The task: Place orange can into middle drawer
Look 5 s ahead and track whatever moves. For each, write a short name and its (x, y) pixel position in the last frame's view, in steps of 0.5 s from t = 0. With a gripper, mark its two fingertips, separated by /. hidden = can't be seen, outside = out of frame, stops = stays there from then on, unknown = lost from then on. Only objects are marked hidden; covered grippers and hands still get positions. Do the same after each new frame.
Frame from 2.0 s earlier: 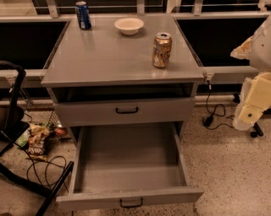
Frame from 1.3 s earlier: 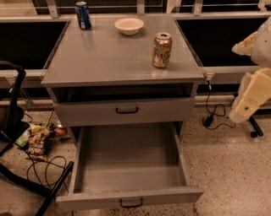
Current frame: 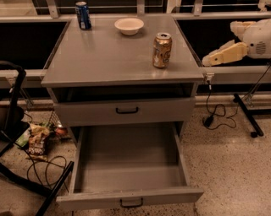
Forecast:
orange can: (162, 50) (162, 50) (162, 50) (162, 50) (161, 51) (158, 52) (156, 52) (155, 53) (159, 56) (161, 85) (160, 126)
robot gripper: (204, 62)/(231, 25) (196, 59)/(223, 25) (180, 54)/(206, 26) (160, 54)/(184, 32) (151, 53)/(170, 35) (149, 51)/(162, 37) (146, 49)/(153, 40) (146, 49)/(153, 40) (149, 54)/(157, 42) (152, 85)/(159, 70) (152, 129)/(159, 111)

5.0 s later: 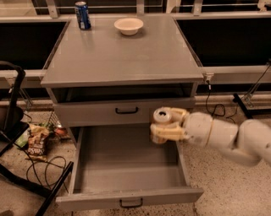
orange can: (160, 126) (149, 148) (145, 150) (135, 151) (133, 152) (135, 156) (137, 160) (137, 160) (137, 160) (138, 163) (139, 167)
robot gripper: (152, 129)/(159, 111) (141, 151)/(148, 135) (137, 152)/(144, 136) (127, 155)/(134, 139) (126, 156)/(131, 140) (129, 161)/(134, 145) (131, 165)/(136, 150) (131, 165)/(136, 150) (131, 165)/(136, 150) (132, 170)/(139, 145) (133, 176)/(143, 140)

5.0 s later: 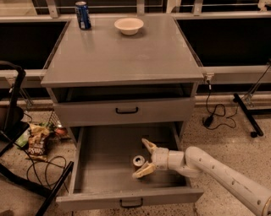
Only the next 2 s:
robot gripper: (133, 176)/(143, 140) (137, 172)/(145, 133) (141, 167)/(147, 126) (152, 170)/(149, 120) (167, 168)/(152, 111)

